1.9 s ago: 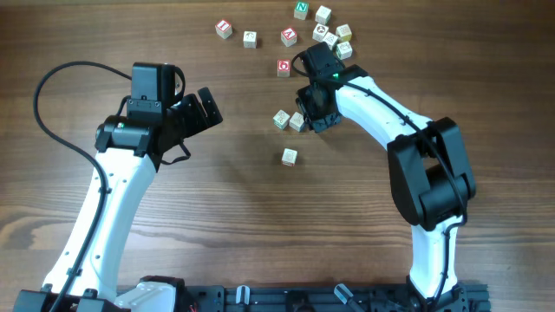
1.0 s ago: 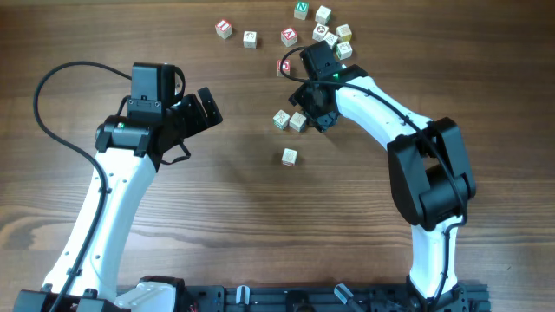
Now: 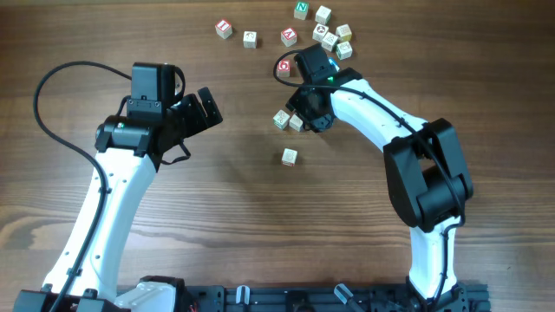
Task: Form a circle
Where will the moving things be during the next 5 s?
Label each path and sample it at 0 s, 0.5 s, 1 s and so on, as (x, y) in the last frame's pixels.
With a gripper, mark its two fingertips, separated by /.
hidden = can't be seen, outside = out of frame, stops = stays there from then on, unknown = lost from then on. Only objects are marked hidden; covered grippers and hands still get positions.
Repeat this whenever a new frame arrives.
robot's right gripper: (294, 109)/(308, 121) (296, 111)/(307, 121) (297, 112)/(306, 120) (298, 112)/(307, 120) (302, 113)/(311, 121) (303, 113)/(311, 121) (304, 114)/(312, 124) (303, 111)/(311, 121) (302, 109)/(311, 121) (313, 99)/(326, 116) (318, 108)/(319, 109)

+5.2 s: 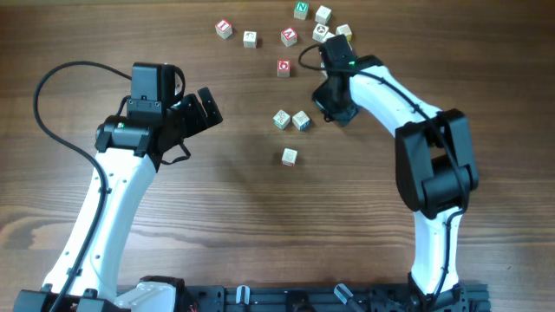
robot's right gripper: (329, 114)/(329, 114) (338, 96)/(339, 97) (327, 100)/(328, 101) (315, 104)/(315, 104) (308, 106)/(309, 106) (305, 107)/(306, 107) (304, 109)/(304, 109) (303, 109)/(303, 109) (309, 115)/(309, 116) stops

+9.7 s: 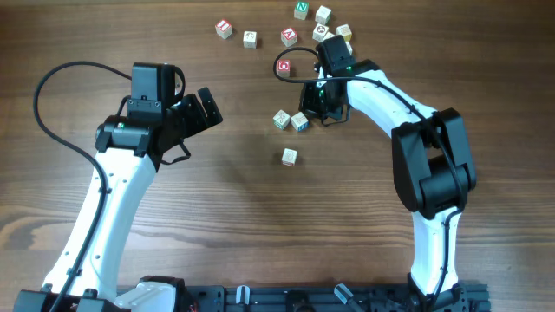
robot's right gripper: (304, 111)/(304, 111) (309, 117)/(310, 117) (310, 121)/(310, 121) (309, 122)/(310, 122) (309, 122)/(310, 122) (309, 123)/(309, 123) (312, 122)/(312, 122) (312, 100)/(312, 100) (307, 100)/(307, 100) (319, 101)/(319, 101) (323, 116)/(323, 116)

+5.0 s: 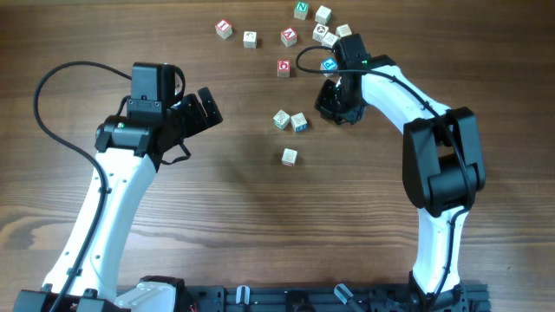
robot's right gripper: (323, 116)/(323, 116) (321, 118)/(321, 118) (318, 113)/(318, 113) (339, 106)/(339, 106) (331, 114)/(331, 114) (318, 116)/(319, 116) (309, 107)/(309, 107) (303, 109)/(304, 110) (305, 105)/(305, 106) (296, 98)/(297, 98) (287, 104)/(287, 104)

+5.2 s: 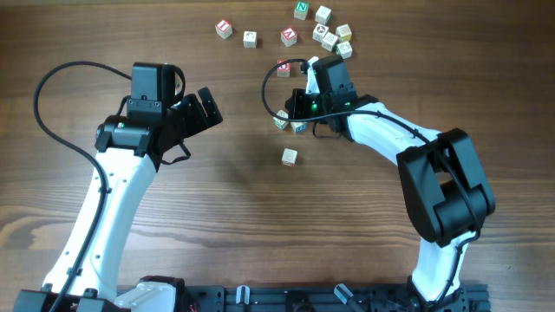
robot's right gripper: (287, 104)/(287, 105) (285, 103)/(285, 103) (287, 109)/(287, 109) (287, 110)/(287, 110) (286, 111)/(287, 111) (286, 112)/(286, 112) (293, 106)/(294, 106) (329, 105)/(329, 105) (311, 127)/(312, 127) (315, 121)/(315, 121) (313, 117)/(313, 117)

